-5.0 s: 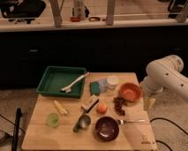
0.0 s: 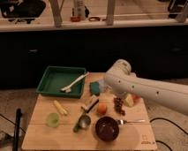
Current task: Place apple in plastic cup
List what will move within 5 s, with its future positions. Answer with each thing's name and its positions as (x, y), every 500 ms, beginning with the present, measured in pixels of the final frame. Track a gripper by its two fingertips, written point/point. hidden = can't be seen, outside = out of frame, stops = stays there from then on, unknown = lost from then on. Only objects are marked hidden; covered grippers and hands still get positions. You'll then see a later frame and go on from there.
red apple: (102, 109) (102, 109) (102, 109) (102, 109) (102, 109) (102, 109) (102, 109) (102, 109) (103, 109) (104, 108) (105, 106)
robot's right gripper: (131, 107)/(113, 95) (129, 107)/(111, 96) (128, 108)/(109, 99) (126, 108)/(107, 101) (125, 109)/(106, 102) (124, 109)/(105, 103) (121, 108)/(102, 103) (117, 111)/(98, 105) (112, 112)/(98, 108) (106, 110)/(103, 110) (105, 107)/(104, 107)

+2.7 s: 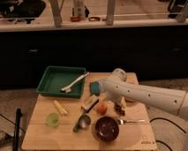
red apple: (102, 109) (102, 109) (103, 109) (103, 109) (105, 108) (104, 106) (100, 107) (97, 107) (93, 108) (90, 108) (86, 108)
robot's right gripper: (123, 108)/(104, 103) (119, 109)/(101, 103) (116, 112)/(97, 107) (109, 112)/(100, 109) (105, 109)/(104, 109) (105, 105)/(104, 105) (103, 103)/(102, 103) (102, 100)/(101, 100) (98, 100)/(96, 100) (94, 101)/(93, 100) (91, 101)/(89, 101)

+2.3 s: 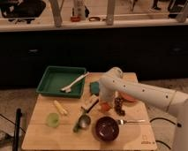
red apple: (105, 106) (102, 107) (98, 107) (95, 107) (91, 108) (88, 108) (84, 108) (81, 109) (77, 109) (73, 110) (70, 110)
robot's right gripper: (105, 107)/(104, 107) (104, 103)/(103, 103) (102, 102)/(101, 102) (101, 100)/(99, 100) (97, 100)/(96, 100) (91, 101)/(90, 101) (86, 103)/(85, 102) (81, 104)/(80, 104) (78, 105)/(77, 105) (73, 108)/(72, 107) (68, 111)/(66, 111)

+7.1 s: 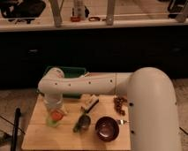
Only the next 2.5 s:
red apple: (57, 115) (53, 116) (52, 116) (48, 116) (53, 119) (53, 119)
robot's right gripper: (55, 116)/(53, 116) (50, 118)/(49, 118) (53, 118)/(42, 119) (59, 116)/(35, 118) stops

